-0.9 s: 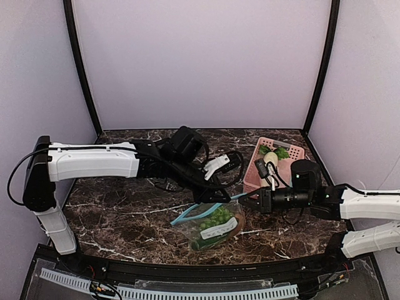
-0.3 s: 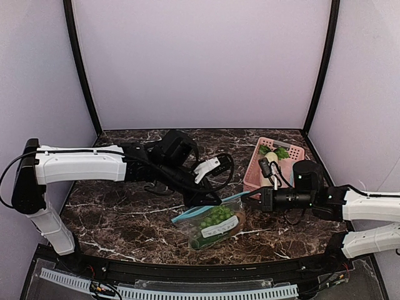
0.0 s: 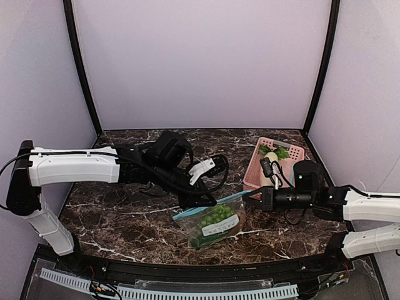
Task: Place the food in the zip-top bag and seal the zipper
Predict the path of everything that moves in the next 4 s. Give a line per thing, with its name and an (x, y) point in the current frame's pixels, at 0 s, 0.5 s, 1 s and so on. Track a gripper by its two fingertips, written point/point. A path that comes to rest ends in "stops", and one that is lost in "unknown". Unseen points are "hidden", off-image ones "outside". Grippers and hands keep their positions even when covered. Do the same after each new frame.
clear zip-top bag with blue zipper: (214, 221) (217, 218) (220, 216) (222, 215) (222, 215) (218, 209) (210, 204) stops
green grapes: (216, 216) (220, 215) (223, 211) (225, 210) (225, 211) (218, 218) (214, 223) stops
dark green cucumber: (209, 238) (213, 236) (213, 234) (214, 232) (214, 232) (215, 227) (212, 212) stops
brown potato: (235, 223) (239, 222) (241, 222) (242, 221) (242, 222) (238, 218) (234, 211) stops
left gripper: (214, 204)/(216, 202) (206, 207)/(208, 205) (197, 204)/(198, 202) (191, 203)/(192, 201) (188, 206)/(190, 203) (186, 211)/(189, 208) (169, 198)/(173, 194) (132, 172)/(134, 168) (110, 165)/(113, 161)
right gripper: (243, 199)/(243, 196) (248, 198)/(248, 196) (251, 196)/(251, 194) (252, 196)/(253, 194) (252, 196)/(253, 194) (250, 191)/(252, 188) (259, 185)/(262, 181) (282, 171)/(285, 167) (301, 166)/(300, 161)

